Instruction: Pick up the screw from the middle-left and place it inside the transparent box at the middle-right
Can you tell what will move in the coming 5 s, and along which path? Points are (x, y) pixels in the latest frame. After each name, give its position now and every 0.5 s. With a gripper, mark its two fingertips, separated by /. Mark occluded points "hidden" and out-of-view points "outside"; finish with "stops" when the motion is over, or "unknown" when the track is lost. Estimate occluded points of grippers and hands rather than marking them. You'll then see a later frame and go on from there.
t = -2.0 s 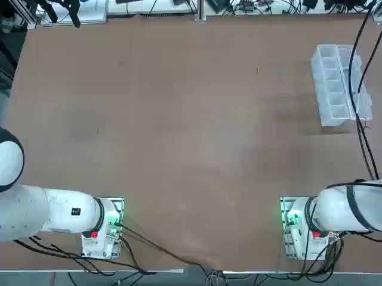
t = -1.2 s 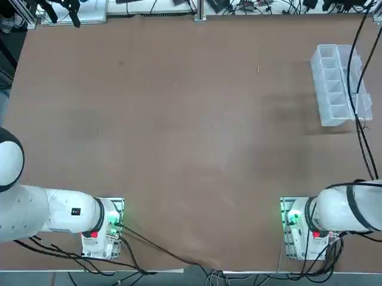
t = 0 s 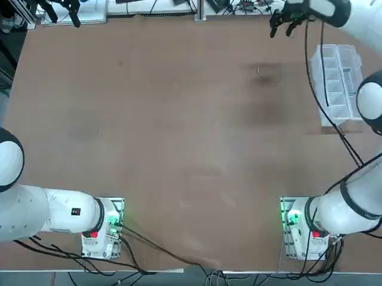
right gripper: (272, 37)/(288, 35) (265, 46)/(280, 45) (259, 55)/(273, 54) (255, 59)/(268, 58) (254, 62)/(266, 62) (254, 64)/(266, 64) (254, 66)/(265, 66) (254, 67)/(264, 68) (254, 68)/(263, 69) stops

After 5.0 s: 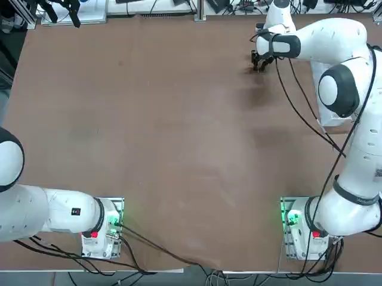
small metal screw: (258, 70) (258, 70) (258, 70) (258, 70) (258, 70) (264, 63) (285, 51) (312, 51) (329, 57) (337, 65) (334, 69)
right gripper: (255, 70)/(261, 70) (255, 70)/(261, 70) (256, 70)/(260, 70) (256, 70)/(260, 70) (257, 70)/(260, 70) (263, 62)/(266, 62) (283, 50)/(287, 50) (311, 50)/(315, 50) (328, 56)/(332, 56) (336, 64)/(340, 64) (332, 68)/(338, 68)

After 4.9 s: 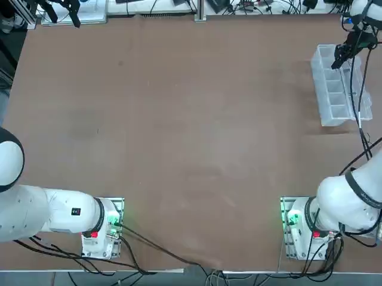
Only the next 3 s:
right gripper: (332, 68)/(337, 68) (329, 67)/(340, 67) (334, 52)/(348, 50) (335, 26)/(354, 23) (328, 6)/(350, 4) (319, 11)/(341, 9) (318, 17)/(339, 14)

